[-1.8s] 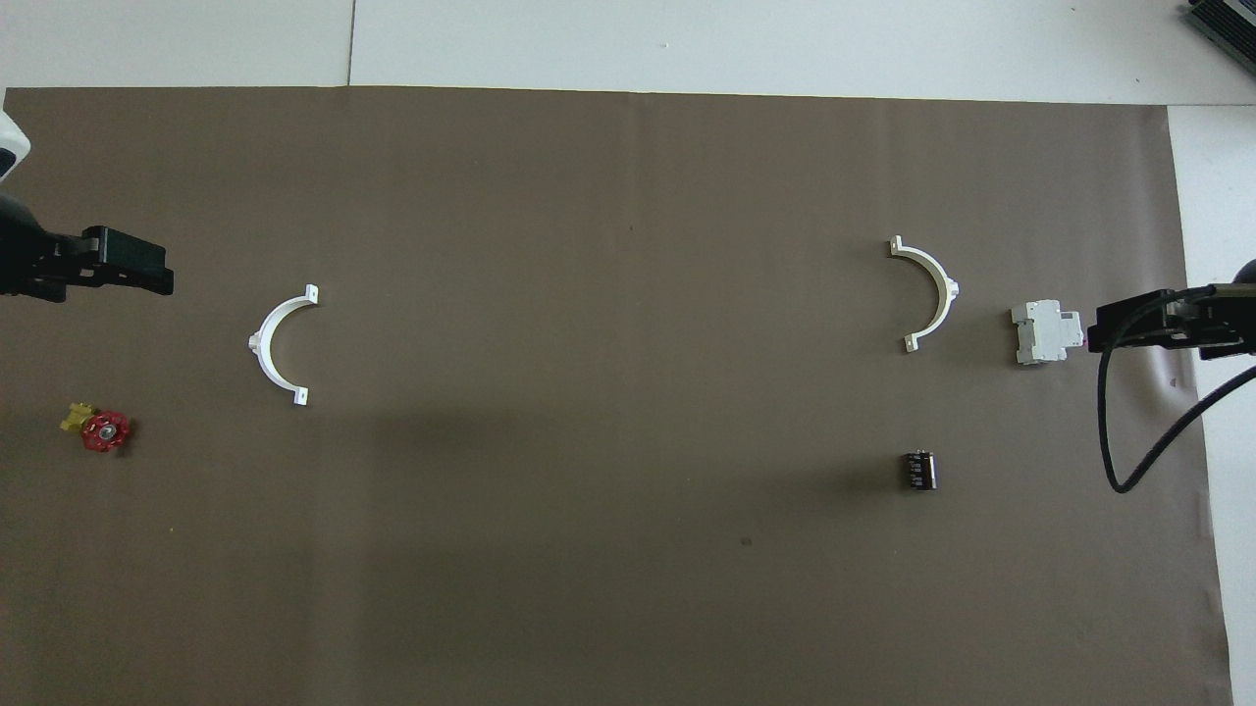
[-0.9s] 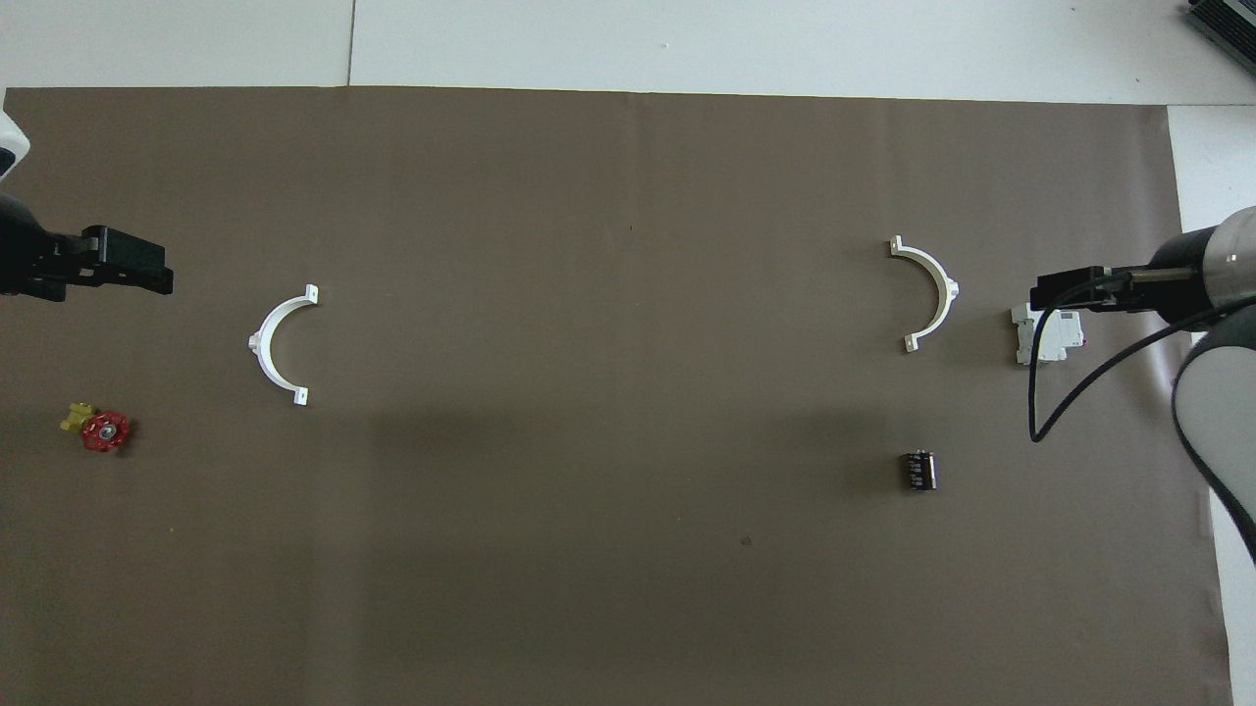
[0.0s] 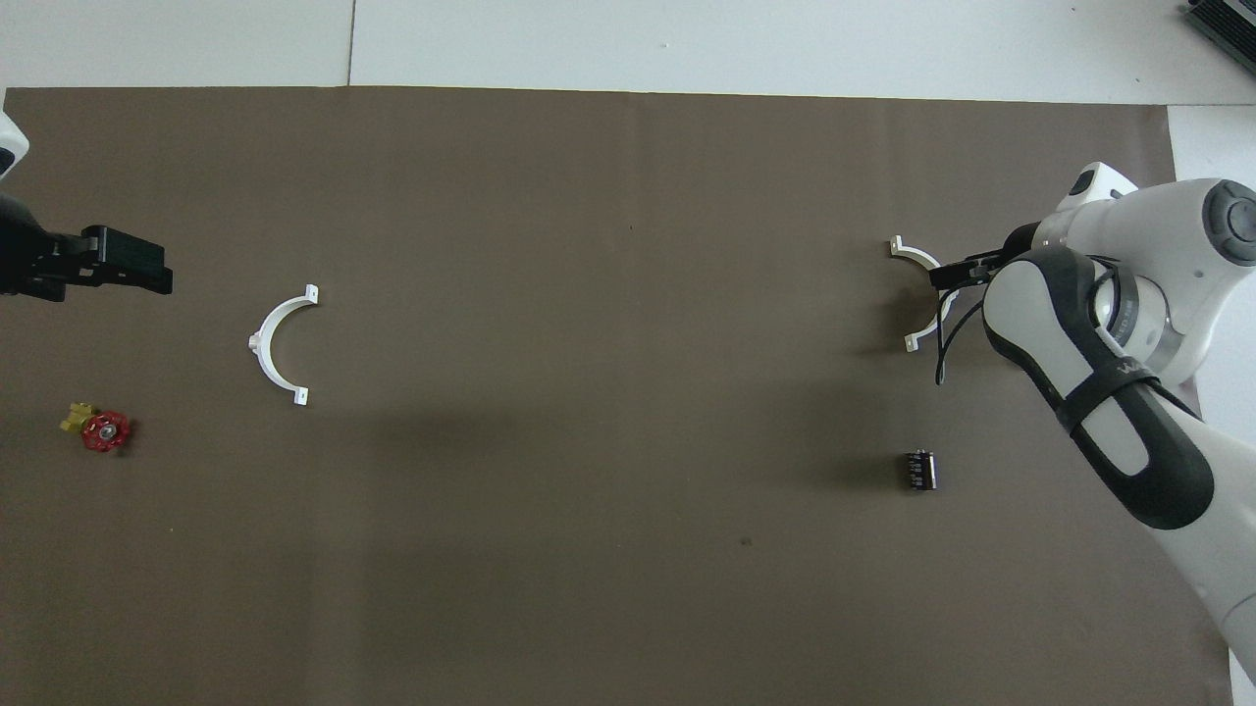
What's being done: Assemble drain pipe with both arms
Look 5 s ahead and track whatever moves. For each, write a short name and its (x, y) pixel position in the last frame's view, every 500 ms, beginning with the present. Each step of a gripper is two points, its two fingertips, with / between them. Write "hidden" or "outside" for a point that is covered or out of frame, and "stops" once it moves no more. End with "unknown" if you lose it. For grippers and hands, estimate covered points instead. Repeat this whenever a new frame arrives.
white half-ring pipe clamp: (926, 294) (928, 292) (928, 290) (791, 303) (675, 324) (627, 344) (614, 352) (609, 360) stops
robot's left gripper: (159, 279)/(56, 287) (158, 279)/(55, 287) (157, 279)/(55, 287) (157, 279)/(54, 287) (157, 279)/(54, 287) (156, 278)/(54, 286) (156, 278)/(53, 286) (156, 278)/(53, 286) (178, 279)/(81, 287) (200, 291)/(113, 301) (213, 297)/(130, 309)
robot's right gripper: (989, 262)/(929, 279) (964, 271)/(926, 282) (946, 278)/(933, 281) (856, 259)/(843, 263) (694, 318)/(680, 322) (650, 333)/(636, 338) (639, 338)/(626, 343) (654, 330)/(602, 347) (770, 262)/(692, 272) (976, 260)/(888, 249) (1150, 293)/(1056, 276)

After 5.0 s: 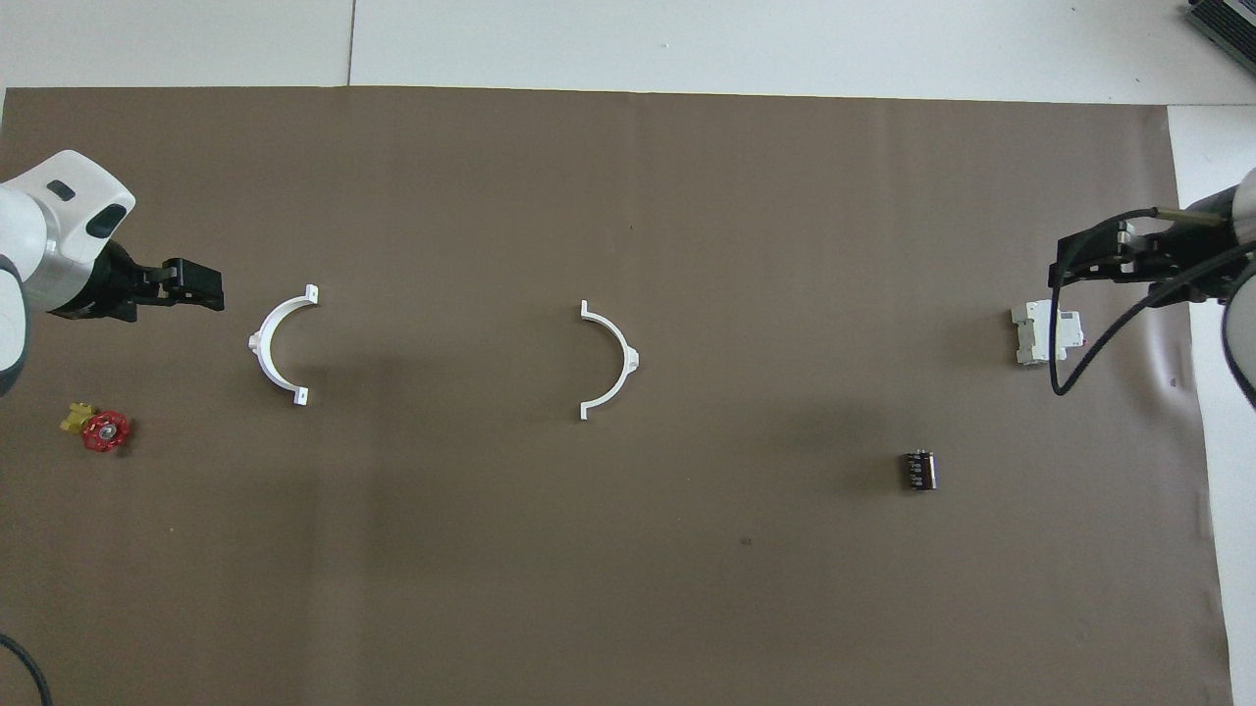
white half-ring pipe clamp: (283, 345) (283, 345) (283, 345) (283, 345) (283, 345) (283, 345) (283, 345) (283, 345) (285, 335) (344, 331) (403, 327)
robot's left gripper: (212, 297)/(130, 309) (247, 299)/(173, 311) (261, 313)/(188, 318) (272, 320)/(201, 326) (281, 332)/(209, 338) (284, 333)/(216, 340) (285, 332)/(217, 338) (275, 333)/(234, 337) (264, 333)/(248, 335) (327, 331)/(312, 334) (386, 331)/(371, 335)
robot's right gripper: (1147, 293)/(1053, 276) (1249, 326)/(1141, 314) (1236, 333)/(1127, 326) (1237, 337)/(1127, 330) stops

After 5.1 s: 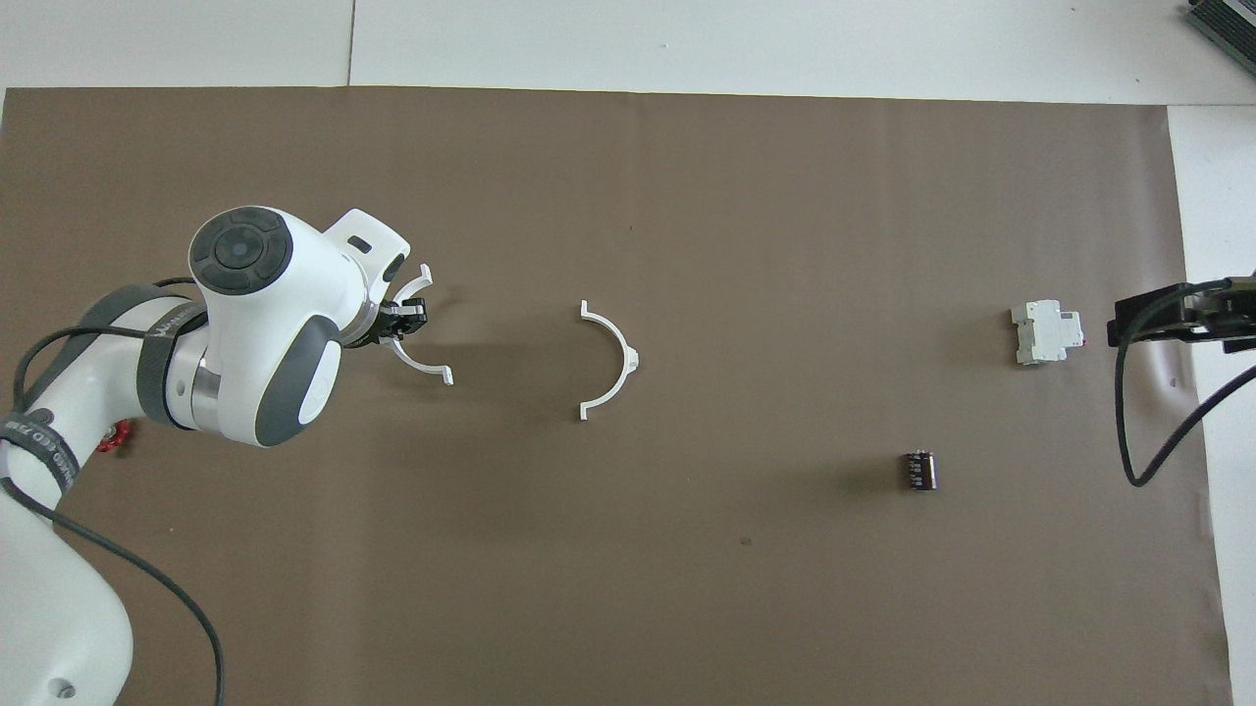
white half-ring pipe clamp: (418, 326) (485, 327) (525, 345) (530, 352) (542, 357) (545, 358) stops
robot's left gripper: (395, 327)/(380, 330) (469, 321)/(454, 322) (510, 340)/(495, 339) (513, 346)/(498, 345) (524, 353)/(510, 353) (531, 352)/(517, 352) stops

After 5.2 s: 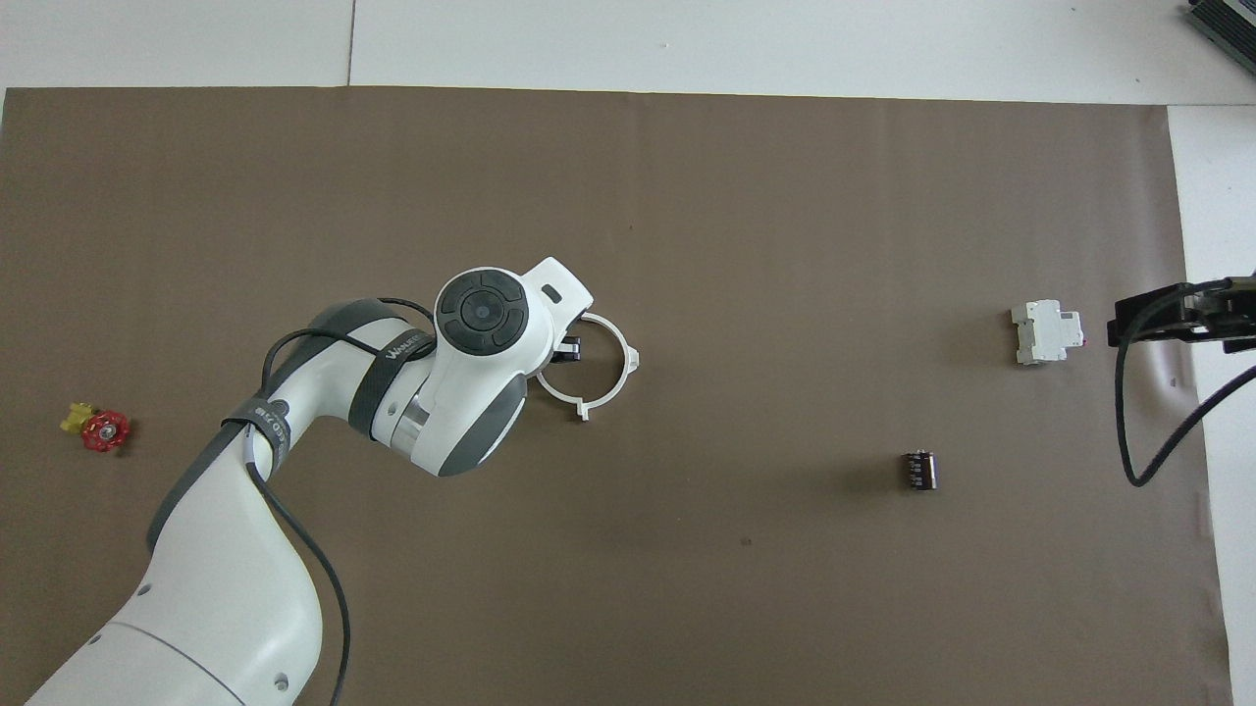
robot's left gripper: (536, 351)/(521, 351) (537, 351)/(522, 351) (560, 350)/(497, 349) (535, 348)/(465, 347) (410, 323)/(326, 321) (184, 307)/(89, 312) (122, 307)/(27, 318) (81, 319)/outside (135, 317)/(30, 322) stops

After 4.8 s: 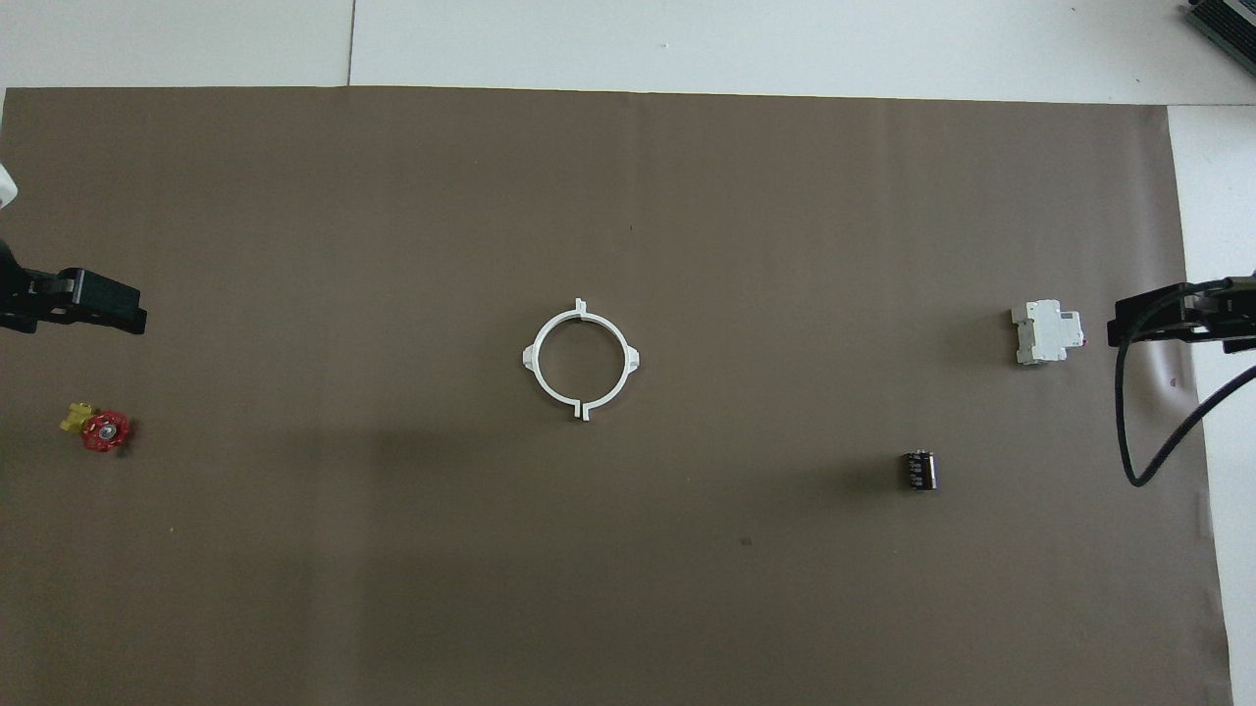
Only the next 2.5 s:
robot's left gripper: (131, 319)/(28, 319) (143, 319)/(39, 317) (110, 336)/outside (113, 347)/outside stops

